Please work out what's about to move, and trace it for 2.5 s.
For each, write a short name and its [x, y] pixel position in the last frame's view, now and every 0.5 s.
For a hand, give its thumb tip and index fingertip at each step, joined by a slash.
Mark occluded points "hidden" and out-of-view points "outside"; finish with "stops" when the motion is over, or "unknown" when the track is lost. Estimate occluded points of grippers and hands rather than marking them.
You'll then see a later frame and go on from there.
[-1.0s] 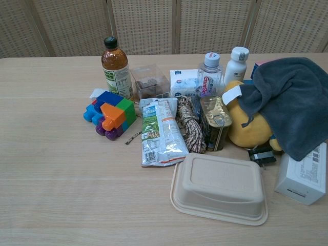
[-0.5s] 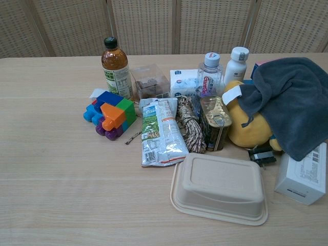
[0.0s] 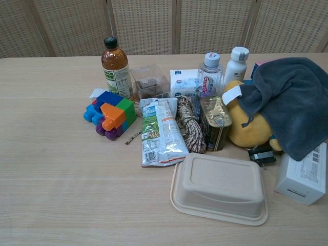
dark grey towel: [291, 101] [291, 102] [291, 103] [294, 98] [310, 58] [310, 17]
robot hand: outside [300, 102]/[287, 52] [294, 110]/[284, 70] [297, 104]/[295, 80] outside outside

